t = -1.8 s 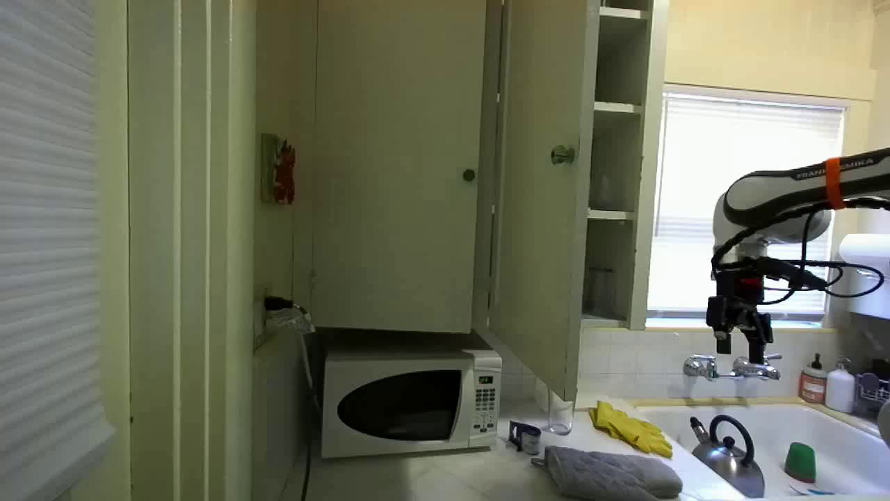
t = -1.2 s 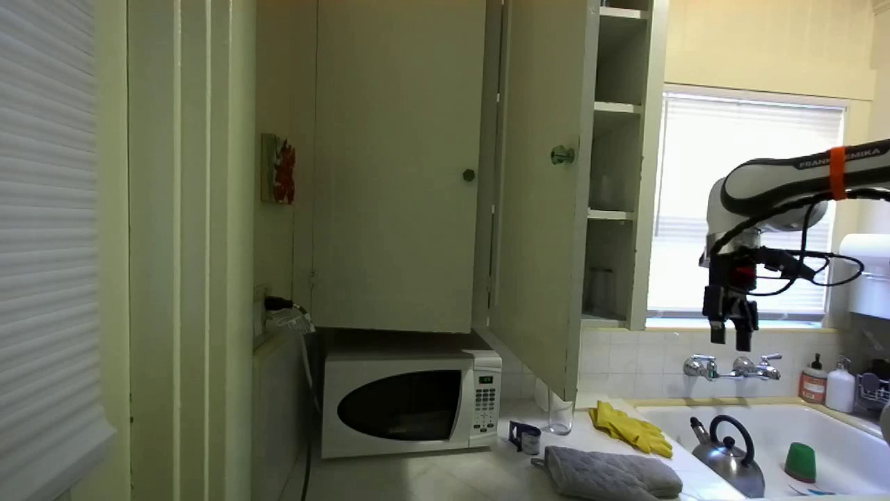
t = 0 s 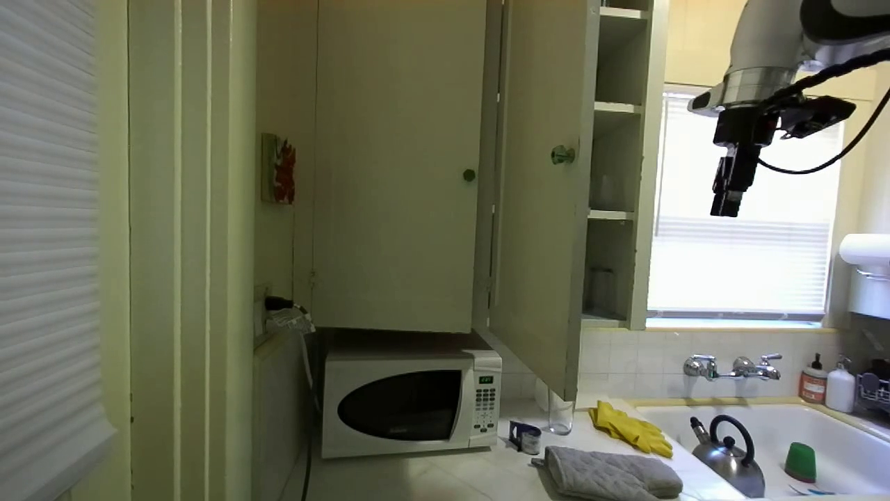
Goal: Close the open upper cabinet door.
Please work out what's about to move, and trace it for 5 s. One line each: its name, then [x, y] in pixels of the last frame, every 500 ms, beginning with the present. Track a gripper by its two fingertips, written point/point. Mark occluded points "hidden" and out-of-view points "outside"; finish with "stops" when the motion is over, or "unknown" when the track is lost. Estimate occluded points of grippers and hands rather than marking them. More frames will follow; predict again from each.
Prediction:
cream cabinet door with green knob: [542, 181] [542, 181] [542, 181] [542, 181] [542, 181] [542, 181] [542, 181] [546, 180] [555, 179] [566, 178] [578, 176]
gripper: [716, 218]/[726, 218] [674, 159]/[691, 161] [665, 65]/[699, 67] [641, 8]/[692, 14] outside/[615, 6] outside outside [575, 3]/[575, 3] [588, 14]/[589, 14] [608, 19]/[608, 19] [627, 32]/[628, 32]

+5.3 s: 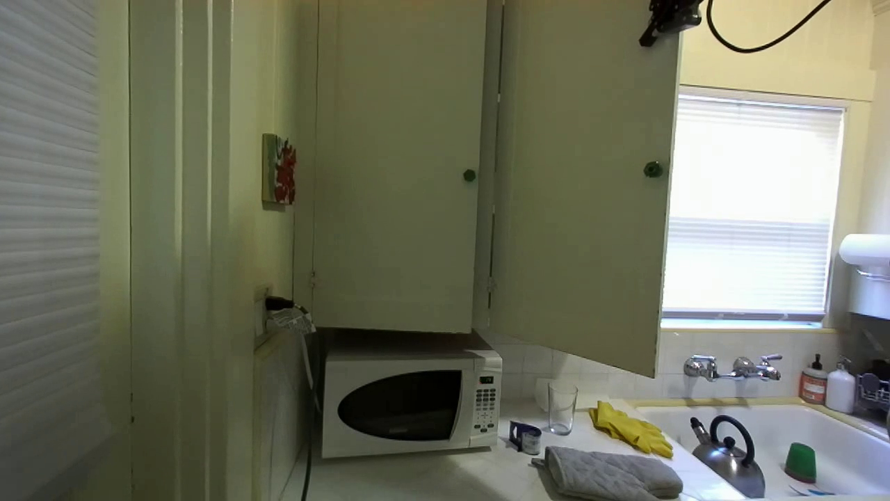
cream cabinet door with green knob: [585, 174] [587, 171] [588, 168] [587, 168] [585, 167] [584, 167] [581, 166] [579, 165] [575, 164] stops
gripper: [644, 44]/[645, 45] [672, 64]/[672, 65] [666, 79]/[666, 79] [674, 111]/[674, 111] [675, 114]/[675, 115] [669, 125]/[669, 126] [667, 130]/[667, 131] [651, 140]/[651, 140] [644, 149]/[644, 150] [637, 159]/[637, 160] [634, 161]/[634, 162]

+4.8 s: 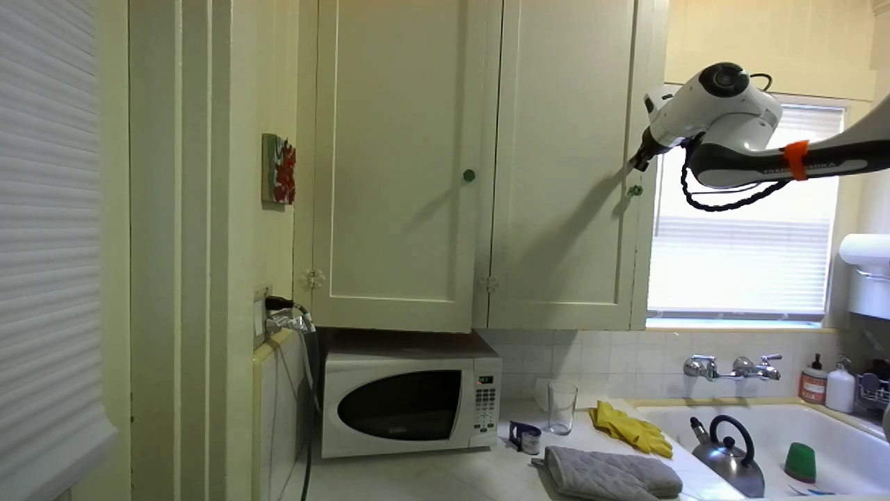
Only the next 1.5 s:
gripper: [635, 161]/[634, 161] [635, 163]/[635, 163] [658, 158]/[658, 159] [697, 156]/[694, 165]

